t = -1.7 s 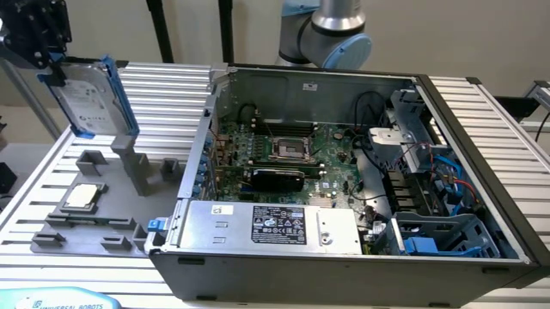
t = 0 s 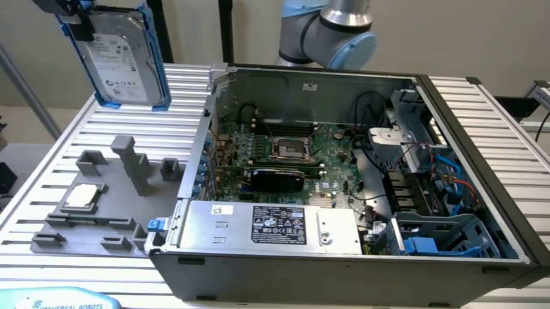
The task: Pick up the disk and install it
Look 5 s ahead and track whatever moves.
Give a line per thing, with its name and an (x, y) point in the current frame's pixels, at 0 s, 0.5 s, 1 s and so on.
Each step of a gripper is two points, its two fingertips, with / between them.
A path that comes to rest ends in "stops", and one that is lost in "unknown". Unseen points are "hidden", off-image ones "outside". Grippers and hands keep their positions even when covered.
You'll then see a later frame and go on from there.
hard disk in blue caddy: (119, 58) (129, 50) (140, 44) (156, 46) (171, 50) (189, 52) (207, 55) (225, 58) (244, 62) (263, 66) (284, 71)
gripper: (93, 32)/(86, 40) (102, 18)/(95, 26) (116, 12)/(109, 20) (133, 14)/(126, 22) (149, 18)/(143, 26) (166, 21)/(161, 30) (183, 25)/(179, 34) (201, 29)/(198, 39) (220, 33)/(217, 43) (239, 37)/(237, 47) (258, 41)/(257, 52)

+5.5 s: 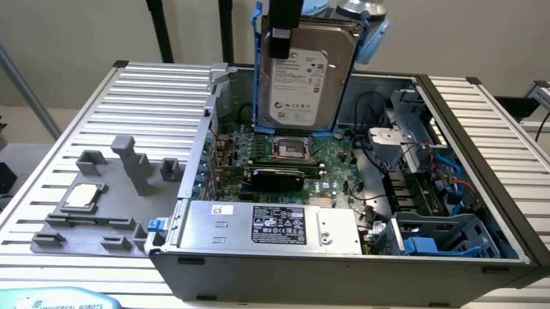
hard disk in blue caddy: (305, 76) (326, 81) (347, 86) (368, 92) (390, 100) (408, 108) (425, 116) (443, 127) (457, 138) (470, 148) (484, 156)
gripper: (278, 45)/(278, 56) (299, 50)/(299, 61) (319, 54)/(321, 66) (340, 60)/(343, 72) (361, 66)/(366, 78) (381, 74)/(386, 87) (395, 84)/(401, 98) (407, 97)/(415, 112) (421, 110)/(430, 126) (440, 120)/(450, 137) (463, 123)/(474, 140)

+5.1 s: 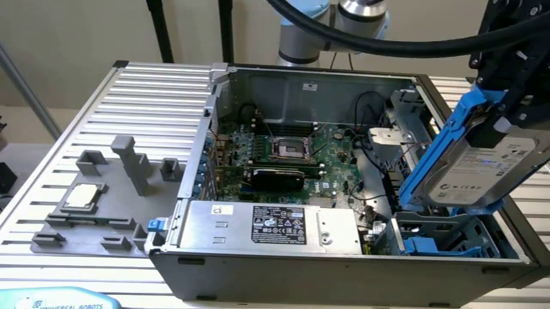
hard disk in blue caddy: (486, 158) (489, 159) (492, 159) (494, 160) (497, 160) (497, 164) (496, 170) (490, 178) (484, 184) (479, 187) (476, 189)
gripper: (467, 123)/(478, 141) (484, 126)/(496, 143) (484, 126)/(497, 143) (484, 126)/(497, 143) (484, 126)/(497, 143) (484, 127)/(496, 144) (484, 138)/(496, 156) (482, 149)/(493, 168) (474, 153)/(485, 172) (469, 156)/(479, 175) (467, 157)/(477, 177)

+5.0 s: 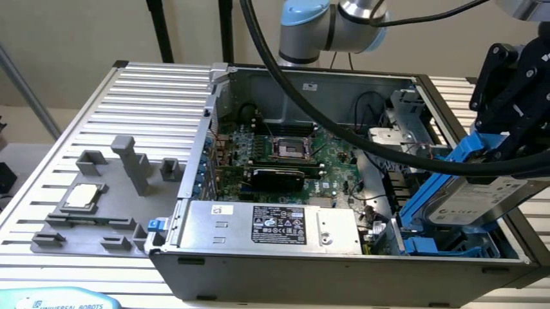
hard disk in blue caddy: (476, 189) (474, 190) (472, 192) (471, 193) (469, 195) (467, 198) (464, 200) (461, 202) (459, 205) (456, 207) (453, 210)
gripper: (467, 157)/(477, 177) (466, 160)/(476, 179) (465, 162)/(474, 181) (464, 163)/(473, 182) (463, 165)/(472, 184) (460, 168)/(470, 187) (457, 171)/(466, 190) (454, 174)/(462, 192) (450, 177)/(459, 195) (447, 180)/(455, 198) (444, 183)/(452, 201)

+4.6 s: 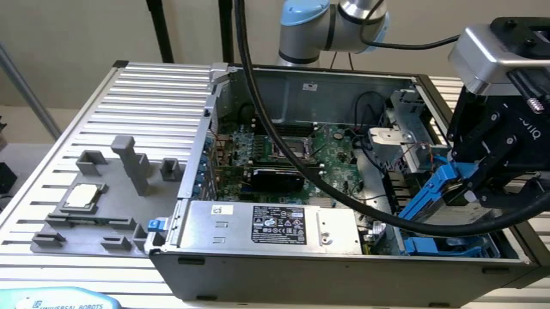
hard disk in blue caddy: (455, 208) (453, 211) (450, 213) (448, 216) (445, 220) (441, 224) (431, 235) (425, 241) stops
gripper: (446, 180)/(455, 199) (443, 184)/(451, 202) (440, 187)/(448, 206) (437, 191)/(445, 209) (434, 194)/(442, 212) (432, 194)/(440, 213) (430, 189)/(443, 218) stops

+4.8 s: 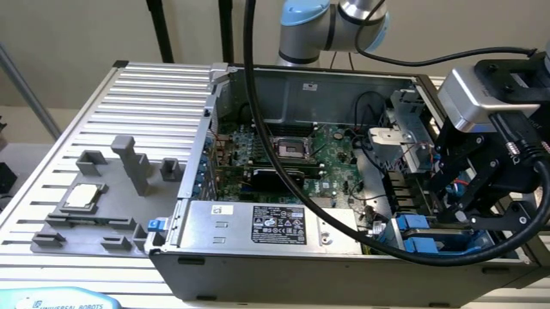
gripper: (434, 188)/(446, 217) (435, 188)/(448, 216) (448, 188)/(458, 210) (468, 191)/(474, 203) (474, 188)/(480, 199) (467, 185)/(472, 196) (467, 187)/(472, 198) (463, 191)/(469, 202) (459, 191)/(464, 201) (450, 182)/(462, 205) (444, 182)/(459, 210)

